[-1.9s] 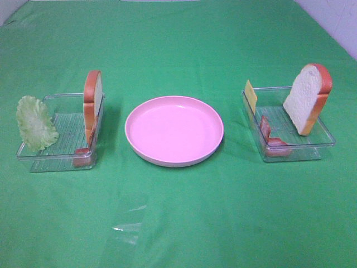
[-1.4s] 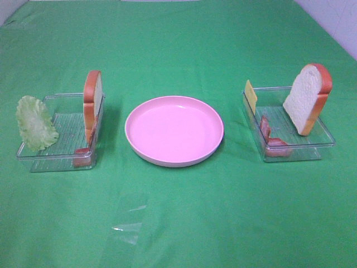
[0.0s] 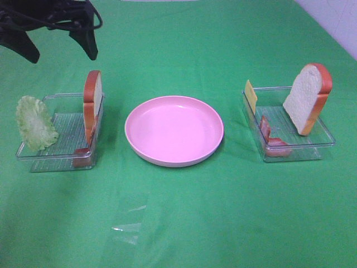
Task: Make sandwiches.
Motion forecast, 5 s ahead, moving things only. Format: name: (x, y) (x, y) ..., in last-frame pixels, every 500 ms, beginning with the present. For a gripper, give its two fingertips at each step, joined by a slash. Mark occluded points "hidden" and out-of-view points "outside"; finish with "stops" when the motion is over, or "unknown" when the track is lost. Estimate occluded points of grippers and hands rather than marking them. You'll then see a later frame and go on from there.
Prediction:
white bread slice: (93, 106) (93, 106) (93, 106) (93, 106) (92, 106) (89, 106) (83, 104) (79, 87) (97, 41) (158, 56) (178, 89)
left gripper: (36, 62)/(94, 59) (48, 78)/(104, 83) (55, 91)/(109, 97) (66, 98)/(111, 102) (74, 97)/(105, 99) (78, 96)/(97, 97) (75, 92)/(89, 94) (69, 74)/(84, 76) (83, 27)/(99, 28) (143, 45)/(158, 43) (165, 79)/(179, 77)

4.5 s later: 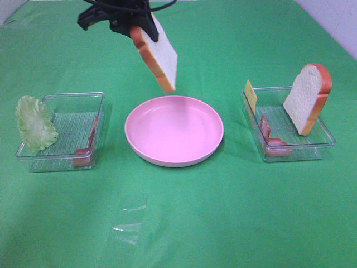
white bread slice: (156, 54) (176, 87) (193, 116) (188, 117) (176, 123) (170, 127) stops
left gripper: (142, 43)/(156, 41) (164, 77)/(178, 75) (182, 107)/(198, 104) (170, 106)/(205, 102) (139, 99)/(185, 101) (96, 82)/(149, 87) (37, 52)/(96, 57) (0, 60)/(25, 66) (0, 74)/(14, 78) (0, 81)/(29, 82) (0, 107)/(46, 107)

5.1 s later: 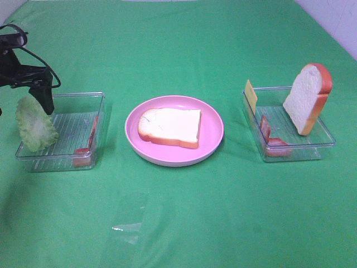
green lettuce leaf: (36, 123) (36, 123) (38, 124) (47, 110) (68, 74) (92, 33) (145, 62) (197, 95) (190, 105) (175, 121) (171, 123)
left gripper: (0, 114)/(50, 114) (10, 118)/(45, 115) (25, 117)/(33, 116) (38, 104)/(41, 103) (61, 68)/(64, 68) (86, 28)/(90, 28) (141, 58)/(145, 56) (195, 90)/(198, 88) (184, 100)/(188, 98) (161, 115)/(166, 114) (148, 109)/(181, 106)

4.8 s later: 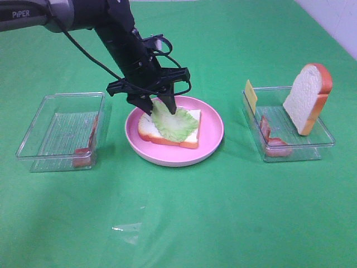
bacon strip: (88, 144) (88, 144) (88, 144) (88, 144) (88, 144) (88, 144) (88, 144) (88, 144) (88, 144) (87, 140) (113, 73)
left gripper: (150, 114)/(173, 114) (143, 99)/(190, 92) (124, 46)/(175, 44) (91, 69)/(146, 72) (68, 94)/(127, 98) (52, 116)/(112, 121) (62, 127)/(112, 131) (72, 139)/(113, 141) (91, 141)/(95, 141) (93, 135)/(97, 135) (103, 68)/(107, 68)

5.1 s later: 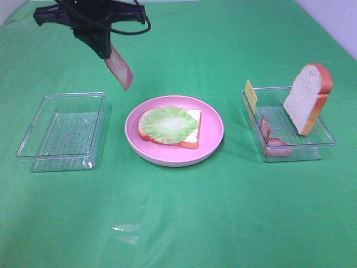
bacon strip: (117, 64) (163, 85) (210, 106) (191, 119) (180, 122) (175, 126) stops
left gripper: (104, 58)/(108, 58) (155, 80)/(159, 78) (206, 101)/(210, 98) (178, 115)/(182, 113) (162, 118)/(166, 117) (140, 98)/(177, 100) (111, 57)/(157, 65) (32, 35)/(86, 42) outside outside outside

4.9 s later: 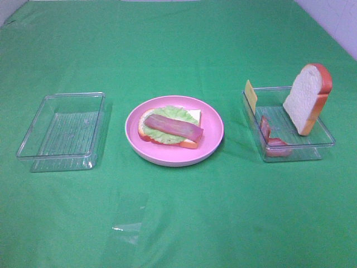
right gripper: outside outside outside outside outside outside outside outside outside (307, 109)/(345, 110) (261, 110)/(310, 109)

